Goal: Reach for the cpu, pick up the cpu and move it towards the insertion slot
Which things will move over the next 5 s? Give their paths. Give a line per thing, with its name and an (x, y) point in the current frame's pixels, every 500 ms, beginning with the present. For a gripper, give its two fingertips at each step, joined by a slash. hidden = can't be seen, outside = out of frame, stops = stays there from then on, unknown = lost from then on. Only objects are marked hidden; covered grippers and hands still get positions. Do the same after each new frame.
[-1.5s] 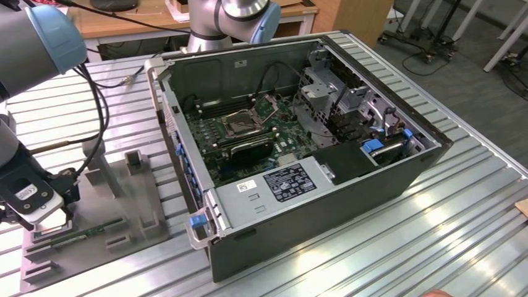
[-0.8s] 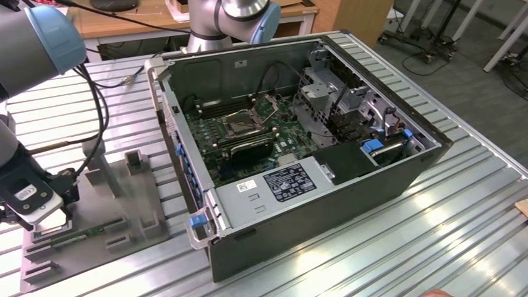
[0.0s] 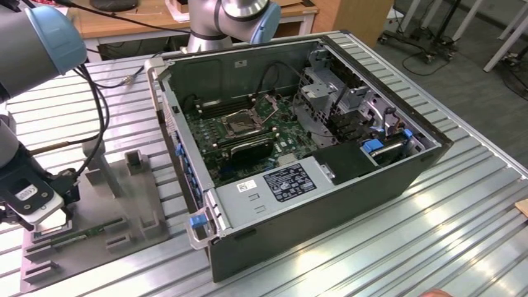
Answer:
square silver CPU chip: (51, 224) (51, 224) (51, 224) (51, 224) (51, 224) (51, 224) (51, 224) (48, 220) (46, 217) (44, 213) (42, 211)
gripper: (80, 219)/(48, 231) (81, 219)/(48, 231) (81, 219)/(48, 231) (79, 220)/(51, 230) (79, 220)/(51, 230) (79, 220)/(51, 230) (79, 220)/(51, 230) (78, 219)/(50, 229) (76, 217)/(47, 227) (73, 214)/(44, 224) (71, 212)/(41, 222)

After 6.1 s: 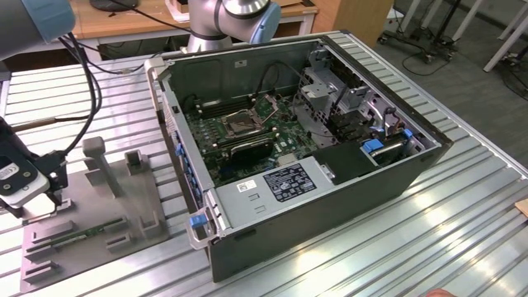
square silver CPU chip: (39, 208) (38, 207) (37, 206) (36, 205) (35, 204) (34, 203) (33, 203) (33, 203) (32, 202) stops
gripper: (69, 210)/(39, 220) (68, 209)/(38, 220) (68, 209)/(38, 219) (67, 208)/(37, 219) (66, 207)/(35, 217) (65, 206)/(35, 217) (65, 207)/(34, 217) (65, 207)/(34, 217) (65, 206)/(34, 217) (64, 205)/(33, 216) (62, 203)/(30, 214)

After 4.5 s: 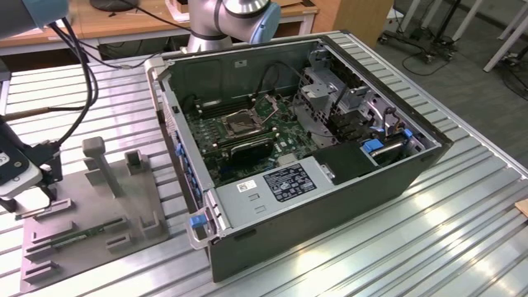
square silver CPU chip: (31, 201) (29, 199) (26, 197) (24, 196) (23, 195) (22, 194) (20, 193) (18, 190) (16, 188) stops
gripper: (64, 205)/(33, 216) (62, 203)/(30, 214) (60, 201)/(27, 212) (59, 200)/(27, 211) (59, 200)/(27, 211) (58, 199)/(25, 210) (57, 198)/(24, 209) (55, 196)/(22, 207) (54, 195)/(20, 206) stops

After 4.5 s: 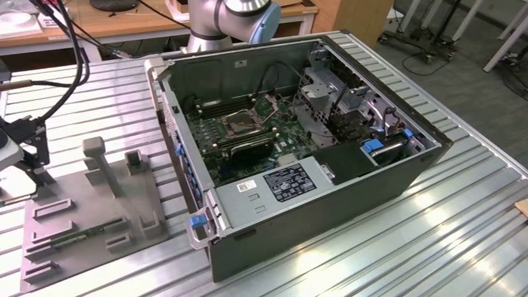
square silver CPU chip: (14, 186) (14, 186) (13, 185) (12, 185) (11, 183) (9, 181) (6, 178) (5, 176) stops
gripper: (52, 194)/(18, 205) (52, 193)/(18, 204) (52, 193)/(18, 204) (52, 193)/(17, 204) (50, 192)/(16, 203) (48, 189)/(13, 200) (46, 188)/(10, 199) (44, 186)/(8, 197) stops

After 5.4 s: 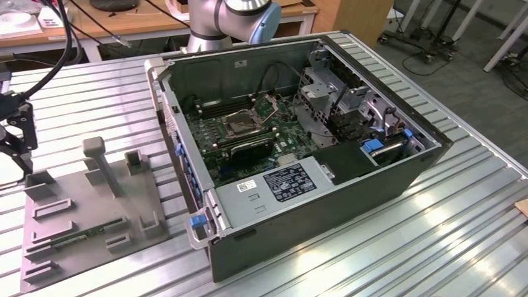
square silver CPU chip: (2, 173) (2, 173) (1, 172) (1, 171) (1, 170) (0, 169) (0, 168) (0, 167) (0, 165) stops
gripper: (41, 183)/(5, 194) (41, 183)/(4, 194) (41, 183)/(4, 194) (40, 182)/(3, 193) (38, 180)/(1, 191) (38, 180)/(1, 191) (38, 179)/(0, 191) (36, 178)/outside (35, 177)/outside stops

